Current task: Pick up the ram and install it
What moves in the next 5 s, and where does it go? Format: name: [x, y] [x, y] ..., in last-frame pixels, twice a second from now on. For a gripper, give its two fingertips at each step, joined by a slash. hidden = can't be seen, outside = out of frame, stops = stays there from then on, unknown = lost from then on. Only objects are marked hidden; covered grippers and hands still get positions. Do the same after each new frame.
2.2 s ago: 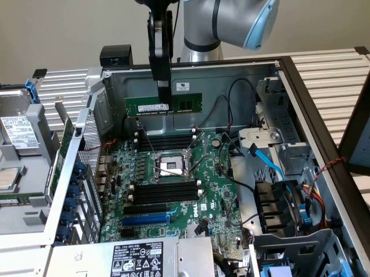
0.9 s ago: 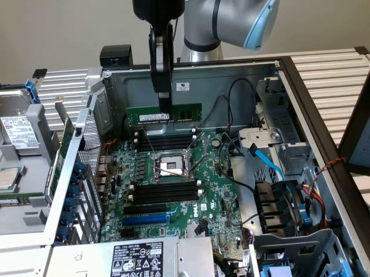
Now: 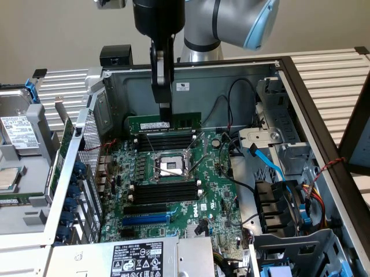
green RAM stick: [165, 123] [165, 128] [165, 133] [163, 137] [161, 141] [160, 144] [160, 147] [160, 150] [160, 155] [160, 159] [161, 163]
black robot gripper: [166, 126]/[166, 120] [167, 131]/[166, 124] [167, 134]/[166, 128] [164, 138]/[164, 132] [162, 141]/[162, 135] [162, 143]/[162, 138] [161, 146]/[161, 141] [161, 149]/[161, 145] [162, 154]/[162, 149] [162, 158]/[162, 153] [163, 163]/[163, 158]

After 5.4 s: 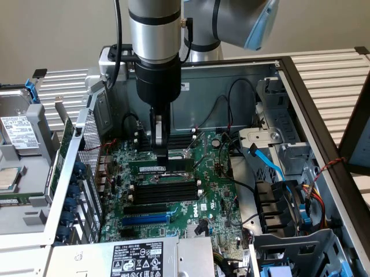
green RAM stick: [161, 167] [162, 168] [162, 170] [162, 170] [162, 172] [162, 173] [163, 174] [163, 175] stops
black robot gripper: [163, 166]/[163, 162] [163, 168]/[163, 163] [164, 169]/[163, 164] [164, 169]/[163, 164] [164, 171]/[163, 166] [164, 172]/[163, 168] [164, 173]/[164, 169] [165, 174]/[164, 169] stops

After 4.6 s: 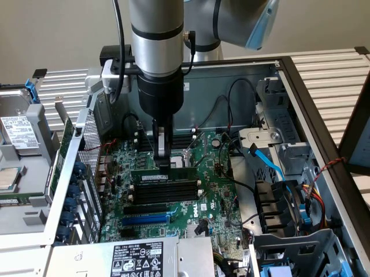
green RAM stick: [164, 175] [164, 178] [163, 179] [162, 181] [162, 183] [163, 184] stops
black robot gripper: [165, 175]/[165, 170] [165, 177]/[165, 172] [165, 178]/[165, 174] [164, 180]/[164, 175] [164, 182]/[164, 177] [164, 183]/[164, 179] [164, 184]/[164, 180] stops

